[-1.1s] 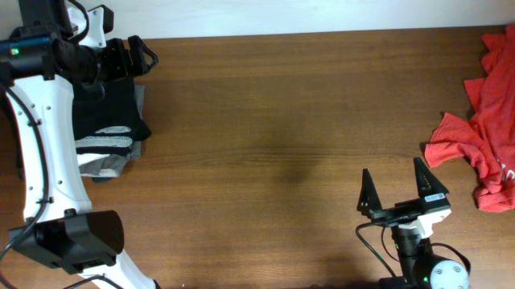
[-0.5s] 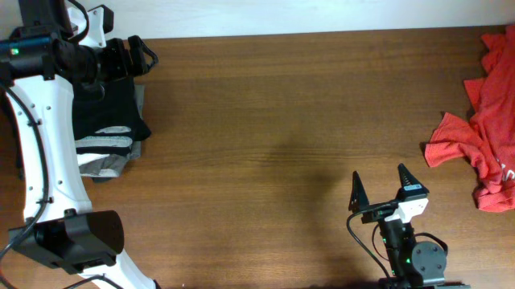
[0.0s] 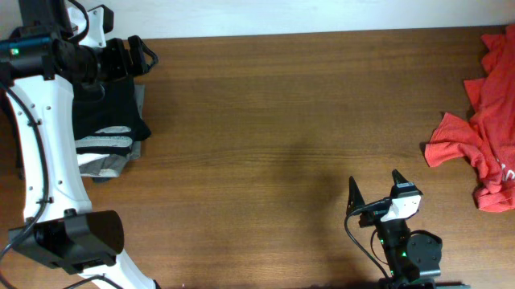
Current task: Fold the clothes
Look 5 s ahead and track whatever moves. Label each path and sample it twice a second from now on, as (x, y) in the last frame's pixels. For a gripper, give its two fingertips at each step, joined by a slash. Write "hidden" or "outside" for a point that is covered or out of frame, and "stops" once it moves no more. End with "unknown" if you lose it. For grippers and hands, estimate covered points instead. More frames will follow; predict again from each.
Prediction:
robot's left gripper: (121, 72)/(156, 59) (121, 72)/(156, 59) (114, 64)/(154, 54) (103, 150)/(160, 158) (141, 180)/(186, 189) (141, 175)/(185, 181) (133, 182)/(176, 182) stops

